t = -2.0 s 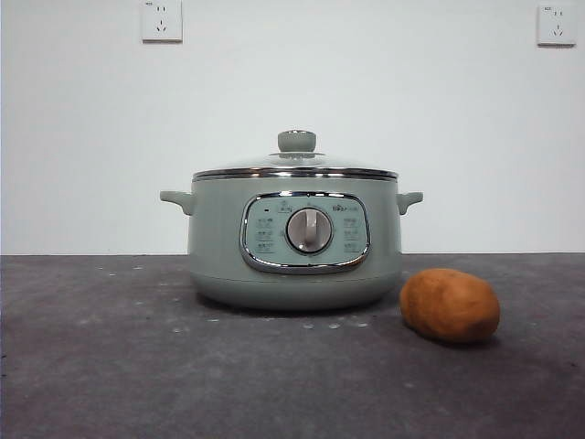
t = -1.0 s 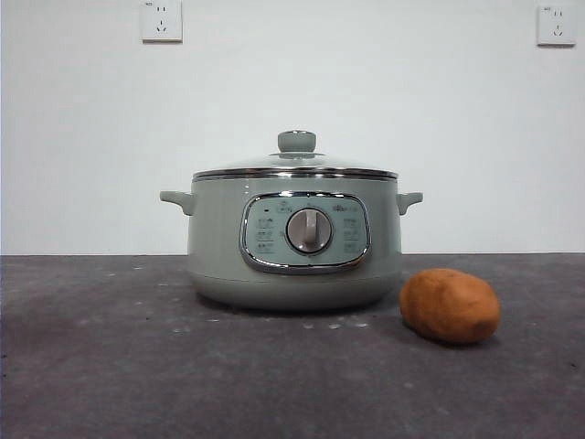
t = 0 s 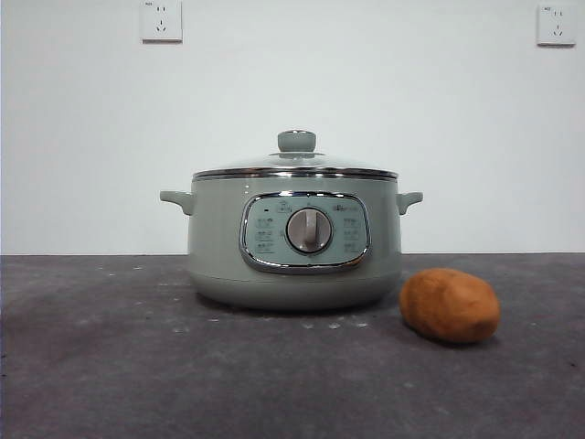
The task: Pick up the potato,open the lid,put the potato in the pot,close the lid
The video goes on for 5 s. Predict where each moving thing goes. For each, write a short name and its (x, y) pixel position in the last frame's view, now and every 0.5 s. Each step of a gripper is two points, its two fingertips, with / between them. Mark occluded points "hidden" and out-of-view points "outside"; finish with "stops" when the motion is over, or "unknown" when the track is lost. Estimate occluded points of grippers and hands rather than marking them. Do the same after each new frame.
orange-brown potato: (450, 305) (450, 305) (450, 305) (451, 301) (458, 281) (499, 93) hidden hidden hidden hidden hidden
glass lid with green knob: (295, 160) (295, 160) (295, 160) (295, 160) (295, 160) (295, 160) (295, 160) (295, 160) (295, 160) (295, 160) (270, 125)
left gripper: outside outside outside outside outside outside (233, 59)/(289, 27) (264, 140)/(317, 124) (271, 154)/(327, 148) (282, 151)/(318, 147) (280, 150)/(316, 147)
right gripper: outside outside (451, 115)/(530, 160) (407, 272)/(486, 281) (422, 275)/(486, 269) (463, 84)/(532, 90) outside outside outside outside outside

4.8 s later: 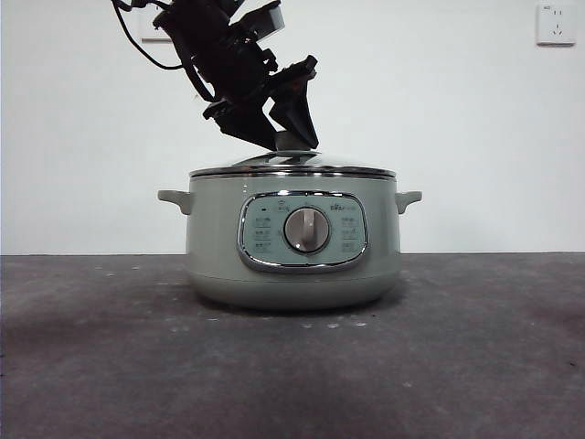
orange-brown potato: hidden hidden (430, 30) (322, 92) hidden hidden hidden hidden hidden hidden hidden
glass lid with green knob: (293, 159) (229, 67) (187, 8) (73, 1) hidden hidden hidden (129, 14) (233, 60) (291, 120) (300, 154)
left gripper: (280, 150)/(316, 147) outside outside outside outside outside outside outside outside (275, 101)/(312, 95) (286, 142)/(322, 137)
right gripper: outside outside (400, 16)/(461, 35) (299, 81)/(344, 97) (272, 177)/(313, 184) (262, 207)/(314, 212) (291, 92)/(343, 105) (315, 0)/(366, 19) outside outside outside

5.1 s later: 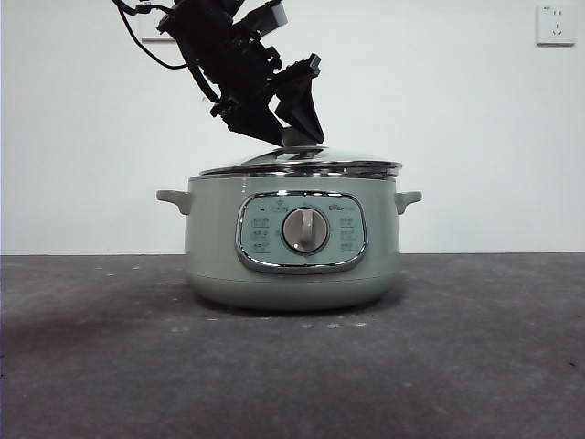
left gripper: (287, 146)/(323, 142) (285, 148)/(321, 144) (281, 149)/(317, 145) (279, 150)/(315, 146) (278, 150)/(314, 147) (274, 150)/(318, 144) (265, 101)/(306, 85) outside outside outside outside

